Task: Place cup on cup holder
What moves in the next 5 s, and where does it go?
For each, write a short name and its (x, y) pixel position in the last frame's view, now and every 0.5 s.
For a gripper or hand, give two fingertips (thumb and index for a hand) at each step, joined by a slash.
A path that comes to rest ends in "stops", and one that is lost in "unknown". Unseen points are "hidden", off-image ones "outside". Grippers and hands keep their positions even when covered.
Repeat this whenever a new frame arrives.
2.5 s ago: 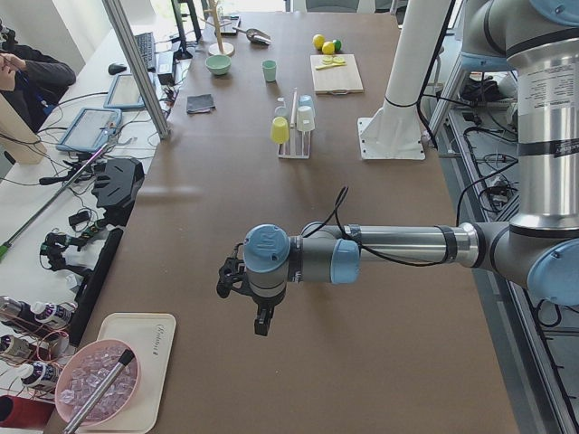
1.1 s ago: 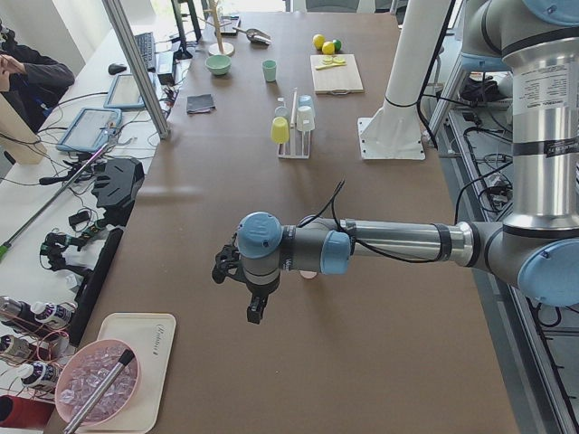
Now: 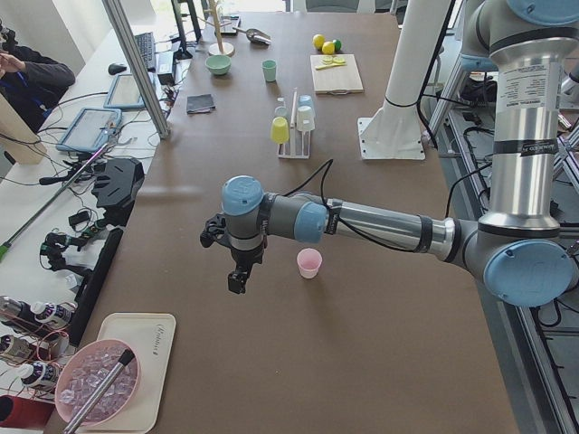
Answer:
hand on the right: (5, 55)/(0, 61) (5, 56)/(0, 62) (8, 61)/(2, 67) (13, 66)/(5, 73) (18, 72)/(9, 80) (31, 80)/(24, 88) (45, 88)/(40, 97) (53, 92)/(49, 101) stops
hand on the left: (2, 65)/(6, 61) (2, 63)/(10, 62) (7, 64)/(16, 65) (13, 67)/(23, 70) (19, 70)/(31, 75) outside outside outside outside outside outside
robot's left gripper: (242, 290)/(258, 264) (239, 274)/(257, 252) (233, 262)/(256, 246) (242, 250)/(269, 239) (258, 245)/(286, 239) (268, 243)/(296, 241) (282, 245)/(309, 243) (283, 243)/(310, 240) (286, 248)/(312, 245) (287, 257)/(313, 254) (292, 265)/(318, 262)
robot's right gripper: (284, 1)/outside (284, 1)/outside (282, 4)/outside (279, 17)/(279, 9) (275, 31)/(272, 23) (270, 46)/(267, 38) (261, 58)/(257, 49) (256, 61)/(251, 52) (255, 66)/(250, 57) (261, 67)/(253, 59) (268, 69)/(260, 61)

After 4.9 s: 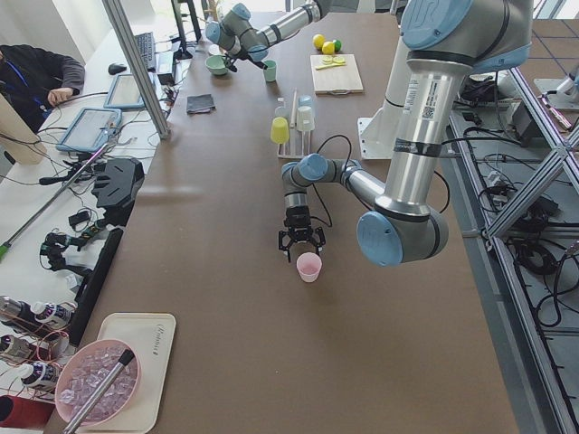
pink cup: (309, 267) (310, 267) (310, 268) (312, 269) (313, 271) (312, 270) (306, 266) (300, 261) (282, 242) (257, 215) (241, 197)
robot's left gripper: (291, 264)/(317, 261) (295, 268)/(321, 265) (297, 275)/(324, 272) (298, 278)/(324, 275) (299, 280)/(325, 277) (301, 285)/(327, 283) (304, 284)/(324, 282) (296, 275)/(316, 273) (264, 256)/(285, 255) (238, 224)/(259, 226) (227, 200)/(248, 204)
robot's right gripper: (268, 68)/(259, 60) (270, 70)/(260, 62) (273, 71)/(262, 64) (275, 72)/(264, 66) (275, 71)/(263, 65) (275, 73)/(263, 67) (276, 73)/(263, 69) (276, 73)/(263, 69) (277, 71)/(265, 68) stops

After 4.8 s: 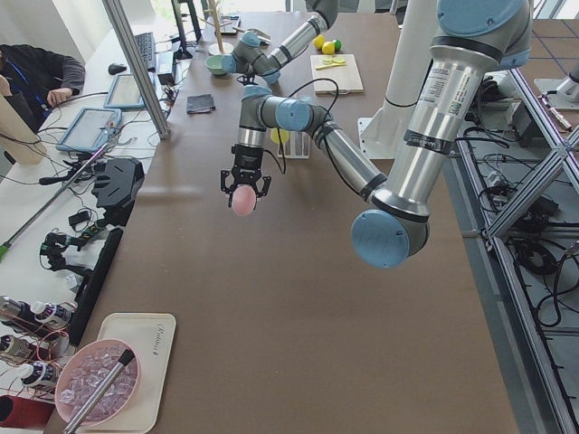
pink cup: (243, 201) (238, 193) (238, 183) (245, 168) (252, 154) hidden hidden (293, 108) hidden hidden (303, 101)
green cup: hidden hidden hidden hidden (256, 70) (251, 68) (242, 67) (239, 65) (236, 64) (234, 70) (233, 75)
hand on the left: (5, 80)/(10, 93) (5, 80)/(10, 93) (5, 80)/(10, 93) outside outside outside outside outside outside outside (0, 56)/(2, 52)
robot's left gripper: (231, 208)/(252, 210) (223, 195)/(244, 199) (219, 190)/(239, 194) (216, 185)/(234, 188) (232, 157)/(249, 160) (255, 140)/(272, 143) (270, 125)/(287, 128) (300, 106)/(316, 109) (315, 95)/(331, 97) (302, 96)/(317, 97) (293, 105)/(308, 104)
robot's right gripper: (280, 70)/(267, 67) (280, 70)/(268, 67) (279, 69)/(269, 67) (277, 64)/(266, 62) (269, 67)/(258, 66) (257, 75)/(247, 75) (250, 71)/(238, 71) (248, 67)/(236, 68) (244, 67)/(231, 66) (237, 72)/(223, 68) (240, 81)/(226, 77)

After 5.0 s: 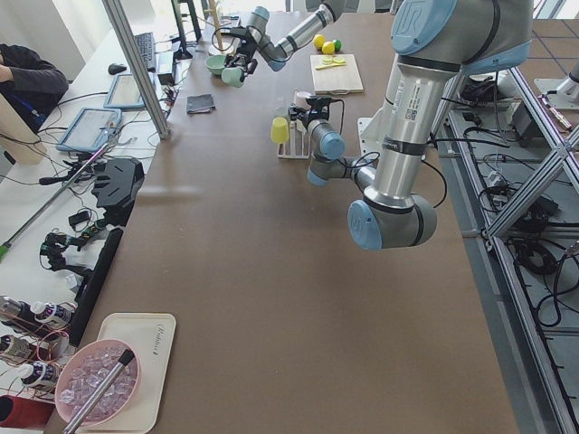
pink cup: (303, 101) (304, 105) (304, 112) (305, 122) (306, 129) (306, 130) (306, 130) (306, 130) (306, 130) hidden hidden
green cup: (233, 76) (246, 76) (259, 78) (271, 83) (278, 87) (280, 89) (280, 89) (280, 89) (280, 90) (281, 97) (282, 104)
hand on the left: (0, 56)/(2, 52) (2, 53)/(2, 46) (3, 50)/(3, 41) (3, 49)/(4, 40) (4, 49)/(5, 39) (4, 49)/(5, 39) (4, 49)/(5, 39) (4, 49)/(5, 40) (4, 49)/(5, 40) (3, 52)/(4, 45) (1, 54)/(2, 49)
robot's left gripper: (293, 105)/(308, 105) (295, 108)/(310, 107) (296, 110)/(311, 109) (298, 112)/(313, 111) (296, 111)/(317, 110) (296, 110)/(317, 109) (296, 111)/(317, 110) (295, 114)/(316, 113) (289, 121)/(310, 121) (275, 138)/(295, 138) (272, 164)/(292, 163)
robot's right gripper: (241, 81)/(227, 77) (249, 74)/(234, 72) (273, 85)/(257, 84) (283, 88)/(267, 87) (286, 91)/(270, 90) (287, 92)/(271, 91) (287, 92)/(271, 92) (286, 92)/(271, 92) (286, 93)/(271, 92) (289, 91)/(269, 90) (286, 84)/(267, 84)

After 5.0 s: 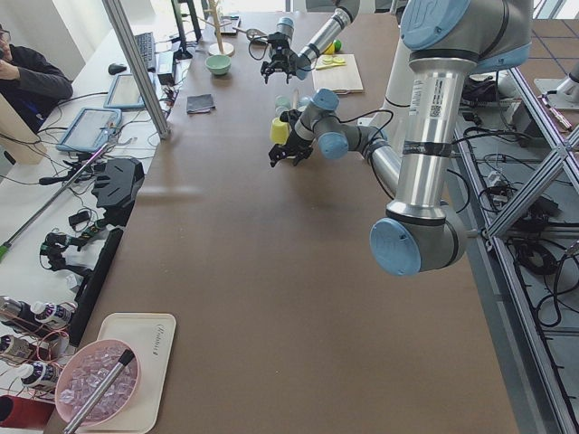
hand on the left: (1, 54)/(2, 50) (2, 58)/(6, 56) (3, 58)/(9, 59) (4, 58)/(11, 60) (5, 59)/(13, 60) (9, 61)/(17, 64) (11, 63)/(19, 67) (8, 67)/(14, 69) stops
robot's left gripper: (272, 166)/(292, 165) (273, 190)/(293, 185) (256, 225)/(273, 209) (252, 276)/(263, 252) (276, 305)/(280, 275) (297, 342)/(296, 307) (306, 360)/(303, 323) (311, 369)/(306, 331) (311, 369)/(306, 331) (309, 367)/(304, 330) (302, 360)/(298, 323)
robot's right gripper: (286, 83)/(266, 83) (277, 72)/(260, 72) (270, 65)/(257, 64) (269, 53)/(261, 51) (270, 43)/(267, 37) (282, 33)/(283, 26) (285, 20)/(287, 12) (283, 14)/(286, 6) (285, 7)/outside outside outside

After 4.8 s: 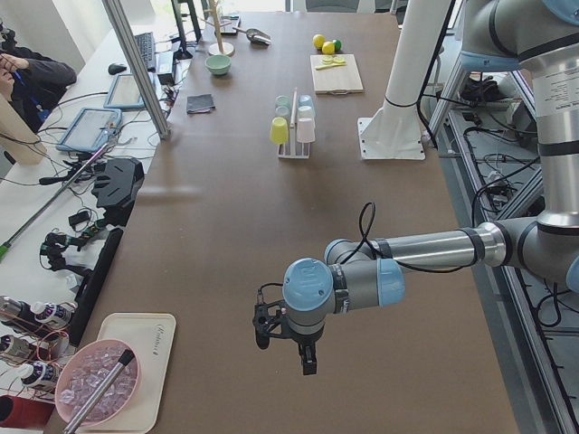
robot's left gripper: (306, 364)/(302, 327) (297, 358)/(294, 321) (296, 354)/(294, 317) (295, 352)/(293, 315) (293, 349)/(292, 312) (287, 339)/(285, 304) (273, 321)/(274, 288) (269, 310)/(270, 279) stops

